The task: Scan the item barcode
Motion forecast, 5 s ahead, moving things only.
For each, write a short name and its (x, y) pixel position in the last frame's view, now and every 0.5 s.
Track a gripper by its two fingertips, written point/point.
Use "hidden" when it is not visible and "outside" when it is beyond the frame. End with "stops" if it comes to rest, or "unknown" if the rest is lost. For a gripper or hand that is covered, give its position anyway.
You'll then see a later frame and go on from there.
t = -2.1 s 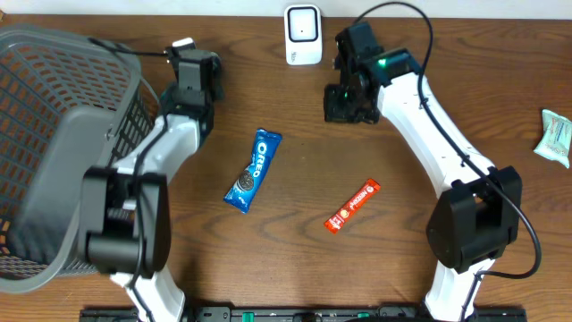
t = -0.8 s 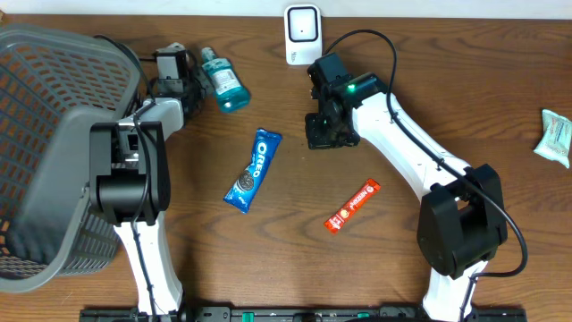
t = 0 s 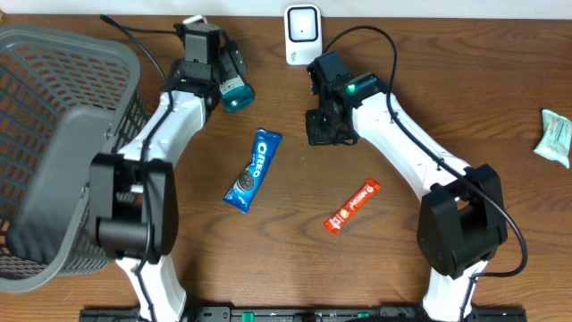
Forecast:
teal mouthwash bottle: (231, 82) (233, 83) (236, 84) (239, 87) (305, 123) hidden hidden (332, 142) stops
robot's left gripper: (195, 65)/(231, 51) (213, 81)/(244, 62) (215, 93)/(244, 75) (223, 96)/(243, 85) (293, 126)/(315, 123) (314, 148)/(352, 153) (285, 106)/(334, 118) (40, 3)/outside (21, 38)/(108, 36) outside/(94, 89) (24, 122)/(112, 117)
robot's right gripper: (320, 137)/(320, 137) (321, 138)/(321, 138) (322, 141)/(322, 141) (325, 142)/(325, 142) (385, 93)/(385, 93) (385, 94)/(395, 95) (373, 89)/(409, 99) (345, 114)/(378, 130) (326, 110)/(358, 131) (327, 99)/(357, 121) (326, 119)/(357, 139)

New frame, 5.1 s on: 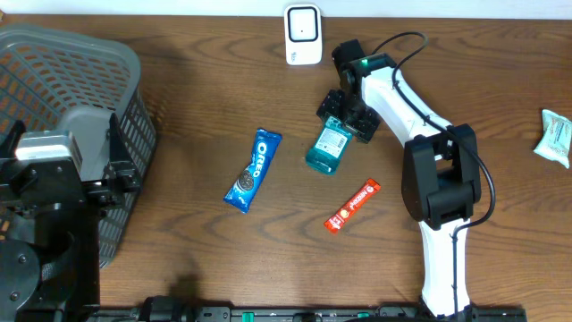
teal mouthwash bottle: (332, 142) (334, 147) (337, 145) (340, 136) (342, 123) (337, 114) hidden hidden hidden hidden hidden
robot's left gripper: (26, 122)/(113, 117) (21, 130)/(111, 125) outside/(97, 130) outside/(43, 194) outside outside stops
robot's right gripper: (327, 119)/(357, 138) (333, 126)/(353, 137) (335, 127)/(354, 136) (344, 92)/(367, 101) (336, 91)/(361, 98) (334, 83)/(358, 93) (337, 96)/(359, 106) (323, 101)/(346, 110) (311, 88)/(334, 99) (311, 94)/(334, 104) (312, 97)/(335, 107)

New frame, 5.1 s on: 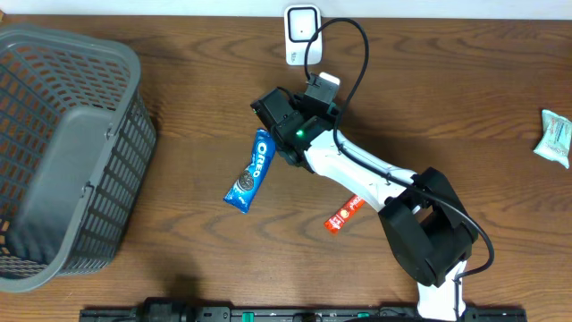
robot's left gripper: outside outside outside outside/(78, 244) (15, 227)/(82, 194) (120, 183)/(176, 179) (141, 190)/(191, 189) (144, 193)/(193, 191) (144, 193)/(193, 191) (143, 195)/(192, 193) (149, 208)/(195, 205)
robot's right gripper: (311, 97)/(334, 107) (305, 103)/(333, 112) (299, 103)/(339, 114) (297, 118)/(344, 118) (300, 150)/(340, 126) (301, 137)/(331, 100) (307, 130)/(335, 93) (301, 133)/(325, 98) (306, 118)/(316, 102) (309, 114)/(315, 105) (316, 75)/(324, 65)

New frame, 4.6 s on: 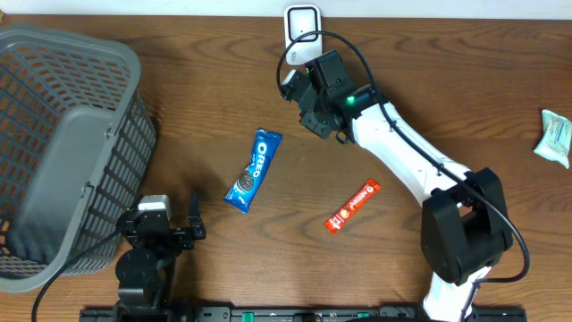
teal mouthwash bottle: hidden hidden (329, 9) (323, 8) (317, 8) (317, 11) (335, 22) (422, 64) (509, 106) hidden (549, 140)
pale green packet: (554, 138) (554, 138) (554, 138) (554, 138) (554, 138) (554, 138) (554, 138) (554, 138) (554, 138) hidden (570, 142)
robot's left gripper: (143, 196)/(192, 193) (150, 213)/(196, 211) stops
robot's right gripper: (309, 114)/(316, 104) (317, 63)/(326, 53) (321, 10)/(332, 1) (317, 9)/(326, 1) (300, 14)/(306, 6) (296, 17)/(301, 8) (319, 19)/(324, 11) (417, 40)/(423, 32) (499, 98)/(509, 92) (516, 121)/(561, 114) (380, 73)/(422, 66)

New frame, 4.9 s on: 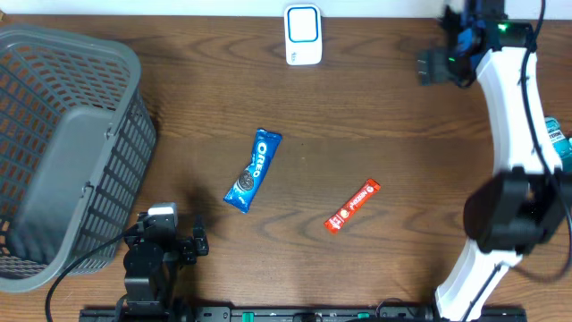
blue Oreo pack: (253, 170) (253, 170) (253, 170) (253, 170) (255, 169) (257, 144) (271, 126) (291, 159) (299, 182) (302, 184) (311, 149)
robot's right gripper: (413, 71)/(459, 65) (284, 118)/(322, 133) (241, 151)/(268, 169) (241, 152)/(263, 169) (263, 175)/(263, 175) (251, 143)/(251, 143) (270, 121)/(271, 121) (285, 165)/(285, 165) (292, 182)/(292, 182) (294, 186)/(294, 187) (304, 140)/(304, 140)

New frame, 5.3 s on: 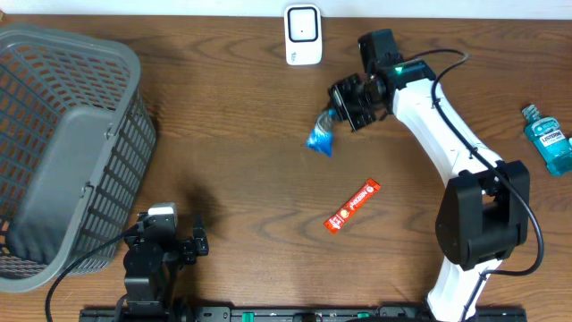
blue Oreo pack: (328, 123) (317, 66) (307, 37) (318, 37) (410, 68) (501, 106) (496, 129) (501, 132) stops
robot's left gripper: (151, 216)/(197, 214) (151, 216)/(197, 214) (151, 216)/(197, 214) (151, 216)/(197, 214) (151, 216)/(197, 214) (151, 216)/(197, 214) (151, 216)/(197, 214) (151, 216)/(197, 214) (151, 216)/(197, 214) (151, 216)/(197, 214) (146, 199)/(194, 197)
robot's right gripper: (326, 110)/(326, 111) (325, 48)/(325, 48) (316, 24)/(316, 24) (327, 33)/(327, 33) (450, 62)/(450, 62) (508, 102)/(508, 102) (493, 128)/(512, 132) (454, 93)/(500, 109) (383, 81)/(424, 101) (427, 122)/(485, 130) (422, 168)/(475, 186)

